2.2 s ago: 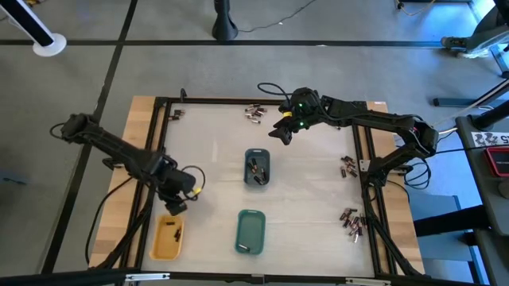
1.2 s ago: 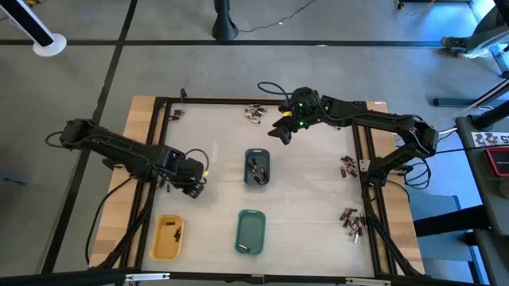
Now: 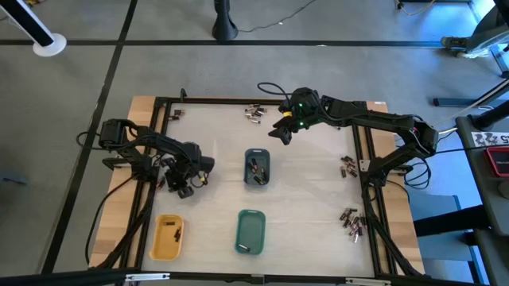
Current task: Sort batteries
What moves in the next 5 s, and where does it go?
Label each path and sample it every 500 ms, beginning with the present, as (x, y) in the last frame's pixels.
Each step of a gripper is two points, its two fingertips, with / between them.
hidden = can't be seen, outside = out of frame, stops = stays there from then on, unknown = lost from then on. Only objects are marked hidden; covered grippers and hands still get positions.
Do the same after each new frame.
black and copper battery: (168, 188) hidden hidden hidden hidden hidden hidden hidden (173, 227) stops
robot's left gripper: (170, 187)/(172, 190) (173, 187)/(175, 191) (173, 189)/(174, 190) (179, 186)/(179, 186) (169, 206)/(169, 206) (164, 227)/(164, 227) (165, 226)/(166, 228) (166, 222)/(169, 228) (183, 202)/(186, 207) (175, 173)/(178, 178) (173, 167)/(176, 172)

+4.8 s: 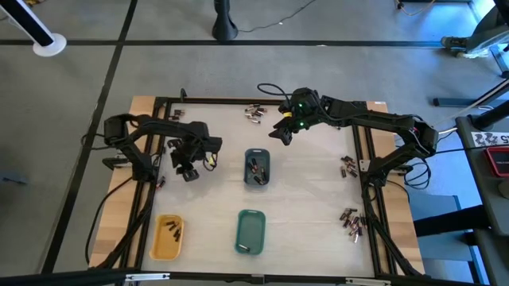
black and red battery: (162, 182) (162, 182) (162, 182) (162, 182) (162, 182) (161, 183) (161, 184) (165, 181) (182, 172) hidden hidden
black and copper battery: (161, 185) (161, 185) (161, 185) (161, 185) (161, 185) (161, 186) (161, 187) (161, 189) (165, 194) (168, 197) (169, 199)
robot's left gripper: (174, 167)/(176, 173) (164, 169)/(167, 174) (169, 169)/(171, 174) (164, 174)/(167, 179) (164, 174)/(167, 179) (161, 177)/(164, 181) (161, 180)/(163, 183) (165, 179)/(166, 180) (188, 165)/(189, 166) (217, 154)/(218, 155) (237, 152)/(238, 153)

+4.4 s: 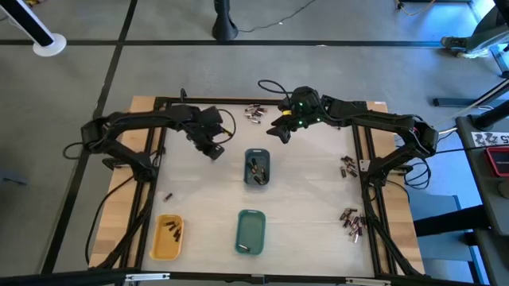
robot's left gripper: (213, 155)/(214, 155) (233, 153)/(234, 153) (248, 148)/(249, 149) (256, 155)/(257, 156) (257, 162)/(258, 163) (255, 162)/(258, 165) (211, 170)/(216, 175) (167, 192)/(173, 199) (168, 194)/(173, 200) stops
robot's right gripper: (266, 132)/(271, 125) (266, 132)/(271, 125) (265, 137)/(270, 130) (279, 135)/(285, 128) (282, 135)/(288, 127) (282, 135)/(288, 127) (281, 135)/(288, 126) (278, 132)/(284, 123) stops

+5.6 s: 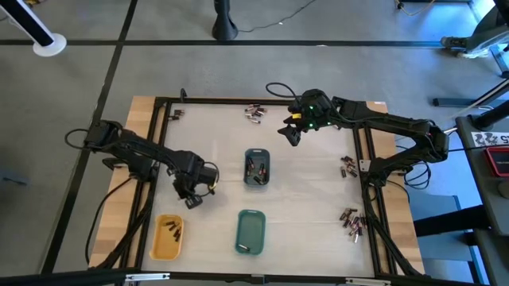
black and copper battery: (181, 197) (175, 220) hidden hidden hidden hidden (172, 233) stops
robot's left gripper: (182, 196)/(182, 197) (173, 210)/(174, 211) (170, 232)/(171, 233) (170, 231)/(171, 232) (169, 229)/(172, 234) (181, 213)/(185, 220) (217, 140)/(221, 145) (225, 129)/(226, 135) (230, 111)/(233, 114) (220, 99)/(224, 99) (226, 107)/(229, 109)
robot's right gripper: (278, 132)/(283, 123) (278, 132)/(284, 123) (276, 129)/(281, 120) (275, 129)/(280, 119) (275, 128)/(280, 119) (275, 123)/(281, 114) (291, 118)/(299, 111) (296, 125)/(307, 121) (282, 101)/(289, 95) (291, 104)/(299, 100) (305, 104)/(316, 104)

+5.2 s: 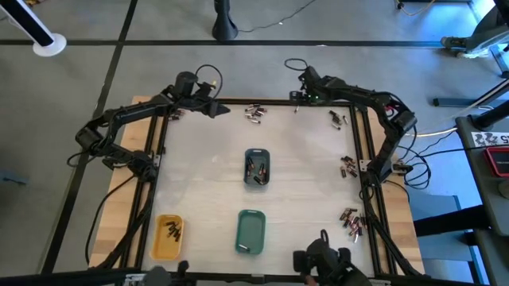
robot's left gripper: (228, 110)/(230, 111) (234, 106)/(236, 107) (235, 110)/(236, 111) (235, 110)/(236, 111) (235, 109)/(236, 111) (233, 110)/(235, 112) (231, 116)/(233, 118) (234, 122)/(236, 124) (237, 129)/(239, 132) stops
robot's right gripper: (299, 101)/(309, 102) (294, 108)/(302, 108) (295, 113)/(302, 113) (298, 115)/(299, 115) (291, 113)/(291, 113) (265, 136)/(266, 136) (259, 175)/(260, 175) (251, 221)/(251, 220) (256, 223)/(257, 222) stops

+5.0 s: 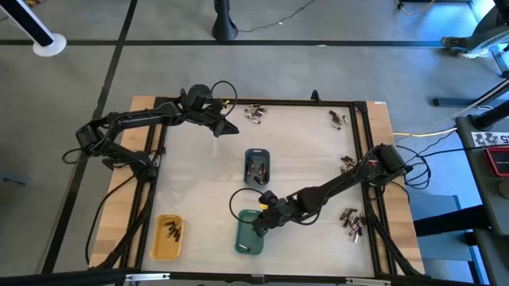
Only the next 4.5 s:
robot's right gripper: (255, 223)/(259, 220) (255, 211)/(258, 207) (299, 170)/(304, 167) (326, 155)/(331, 152) (343, 166)/(347, 163) (344, 171)/(348, 168) (340, 174)/(344, 171) (338, 170)/(339, 169) (296, 149)/(297, 148) (259, 152)/(260, 151)

